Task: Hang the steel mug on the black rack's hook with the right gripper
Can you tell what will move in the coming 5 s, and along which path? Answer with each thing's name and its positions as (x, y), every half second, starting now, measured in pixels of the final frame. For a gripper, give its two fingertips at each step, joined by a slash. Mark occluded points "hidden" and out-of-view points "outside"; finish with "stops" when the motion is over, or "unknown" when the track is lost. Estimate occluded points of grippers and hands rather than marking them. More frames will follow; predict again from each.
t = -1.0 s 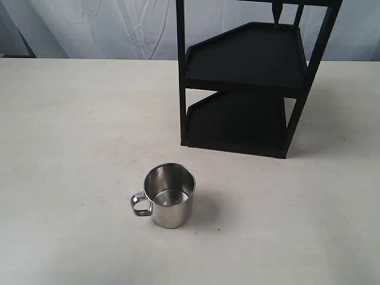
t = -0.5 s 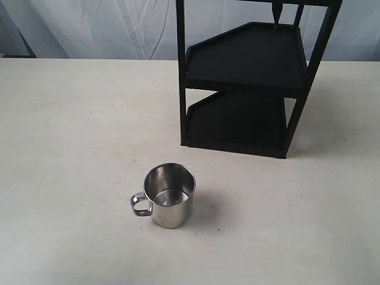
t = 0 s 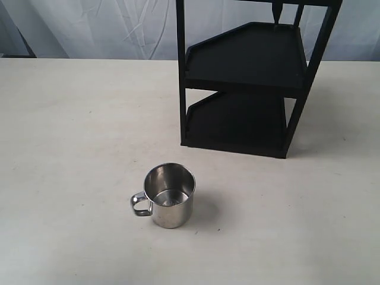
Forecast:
steel mug: (167, 195) (167, 195) (167, 195) (167, 192) (166, 184) (164, 185) (222, 140) (279, 90) (294, 64) (287, 61) (283, 64)
robot's right gripper: outside (311, 108)/(311, 108) (201, 171)/(215, 166) (185, 172)/(207, 165) (188, 167)/(190, 166) (190, 173)/(192, 173) (246, 157)/(247, 159) (301, 109)/(302, 111) (300, 98)/(301, 100) (296, 93)/(297, 94) (307, 89)/(308, 90)

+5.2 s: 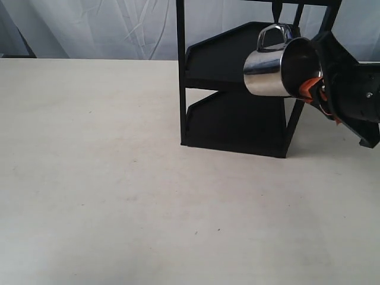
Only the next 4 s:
steel mug: (282, 65) (278, 65) (271, 66) stops
robot's right gripper: (303, 92)/(304, 94) (310, 82)/(315, 88) (303, 75)/(324, 97) (329, 68)/(332, 70) (348, 74)/(348, 74) outside outside stops

